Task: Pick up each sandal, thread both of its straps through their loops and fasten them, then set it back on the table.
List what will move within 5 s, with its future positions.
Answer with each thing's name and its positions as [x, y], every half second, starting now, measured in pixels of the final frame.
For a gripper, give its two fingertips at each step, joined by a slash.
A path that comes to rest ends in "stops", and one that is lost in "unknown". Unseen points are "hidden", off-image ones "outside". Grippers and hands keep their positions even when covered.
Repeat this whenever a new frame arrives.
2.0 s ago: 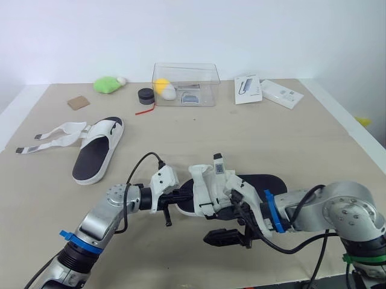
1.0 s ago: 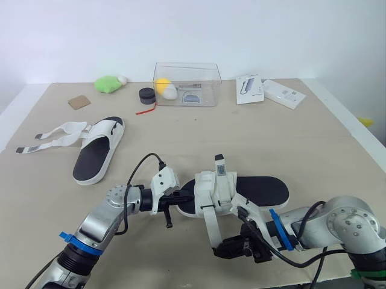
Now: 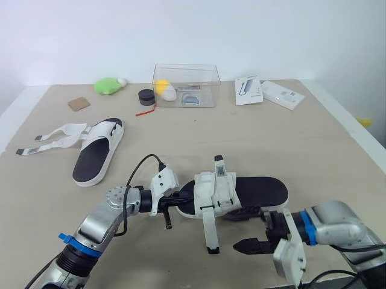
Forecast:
black and white sandal: [232, 194] [231, 195] [230, 196] [230, 196] [232, 193] [232, 191] [230, 188] stops
right gripper: [222, 217]/[233, 247] [217, 231]/[217, 239] [209, 242]/[206, 239] [206, 222]/[203, 219] [193, 177]/[191, 180] [198, 167]/[197, 170] [200, 166]/[198, 168] [202, 164]/[200, 166] [199, 165]/[197, 167] [199, 166]/[197, 169] [198, 168]/[196, 170]

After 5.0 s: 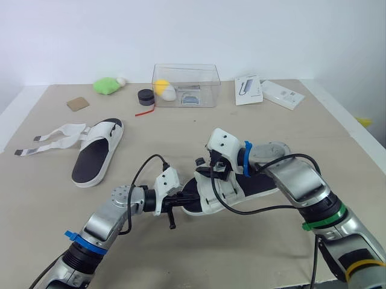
black and white sandal: [229, 187] [230, 186] [230, 185] [231, 184] [240, 172] [285, 149] [306, 153] [301, 154] [306, 159] stops
left gripper: [200, 196]/[200, 199] [193, 184]/[198, 195] [187, 171]/[196, 190] [184, 163]/[196, 187] [187, 157]/[200, 180] [193, 146]/[208, 168] [195, 143]/[210, 165] [164, 134]/[181, 154] [93, 123]/[118, 137] [88, 125]/[103, 137] [97, 129]/[102, 134]
right gripper: [198, 168]/[196, 170] [211, 168]/[211, 176] [223, 168]/[226, 181] [230, 170]/[234, 181] [237, 159]/[239, 164] [283, 135]/[281, 139] [303, 136]/[300, 141] [304, 124]/[294, 141] [242, 117]/[236, 138] [221, 117]/[217, 139] [220, 116]/[215, 139]

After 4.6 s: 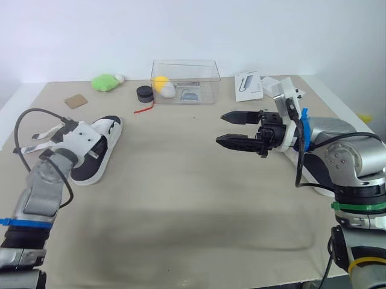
black and white sandal: [307, 160] [307, 160] [309, 158] [306, 156] [305, 155] [305, 155] [300, 154] [297, 153] stops
black and white sandal: [91, 148] [90, 148] [142, 146] [156, 182] [156, 183] [156, 184] [153, 183] stops
left gripper: [90, 126]/[103, 137] [98, 129]/[101, 134] [150, 132]/[148, 137] [166, 178]/[163, 181] [154, 158]/[149, 185] [135, 144]/[144, 160] [148, 146]/[144, 156] [155, 137]/[145, 150] [155, 137]/[151, 142] [157, 137]/[155, 140] [159, 175]/[159, 174]
right gripper: [220, 117]/[215, 140] [220, 116]/[215, 139] [232, 117]/[233, 143] [235, 141]/[240, 169] [230, 145]/[230, 169] [206, 169]/[203, 176] [196, 179]/[194, 182] [193, 181]/[192, 184] [192, 182]/[190, 185] stops

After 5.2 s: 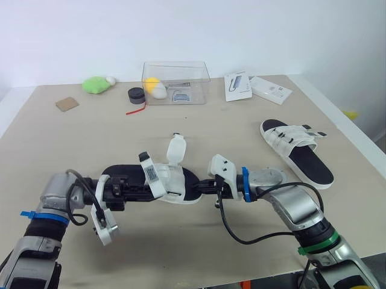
black and white sandal: [153, 181] [153, 182] [152, 185] [152, 187] [151, 186] [150, 185] [148, 185] stops
left gripper: [160, 194]/[160, 191] [162, 196]/[162, 193] [152, 201]/[142, 193] [152, 193]/[150, 187] [147, 180]/[149, 185] [140, 165]/[141, 188] [129, 162]/[131, 192] [118, 179]/[122, 201] [132, 200]/[135, 220] [138, 198]/[140, 202] [146, 168]/[148, 170]
right gripper: [193, 184]/[192, 187] [193, 184]/[192, 187] [191, 183]/[190, 186] [191, 183]/[190, 186] [191, 184]/[189, 187] [189, 184]/[188, 187] [188, 185]/[187, 188] [185, 185]/[183, 188] [180, 183]/[178, 186] stops

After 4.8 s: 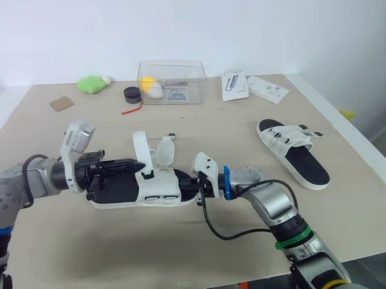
black and white sandal: [146, 185] [146, 184] [146, 184] [145, 184] [145, 185] [143, 186] [142, 187] [140, 187] [141, 187] [140, 179] [140, 180]
left gripper: [144, 163]/[146, 166] [149, 175]/[151, 178] [148, 180]/[150, 182] [148, 184]/[150, 187] [147, 191]/[149, 194] [143, 193]/[146, 197] [143, 198]/[145, 201] [143, 202]/[144, 205] [141, 195]/[144, 211] [148, 177]/[154, 185] [150, 183]/[153, 188]
right gripper: [180, 182]/[179, 185] [179, 182]/[177, 185] [178, 182]/[177, 185] [178, 183]/[176, 186] [177, 183]/[175, 186] [176, 184]/[174, 187] [175, 184]/[173, 187] [174, 185]/[173, 188] [175, 185]/[173, 188] [172, 186]/[170, 189] [171, 186]/[170, 189]

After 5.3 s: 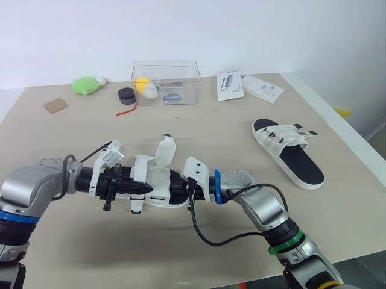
black and white sandal: [140, 181] [140, 182] [140, 182] [139, 183] [139, 184] [138, 186] [137, 187] stops
left gripper: [151, 187]/[153, 190] [140, 190]/[144, 197] [122, 213]/[128, 234] [140, 206]/[147, 223] [142, 228]/[143, 231] [138, 247]/[139, 251] [125, 236]/[129, 251] [114, 225]/[121, 236] [124, 236]/[128, 211] [135, 239]/[137, 223] [146, 241]/[147, 236]

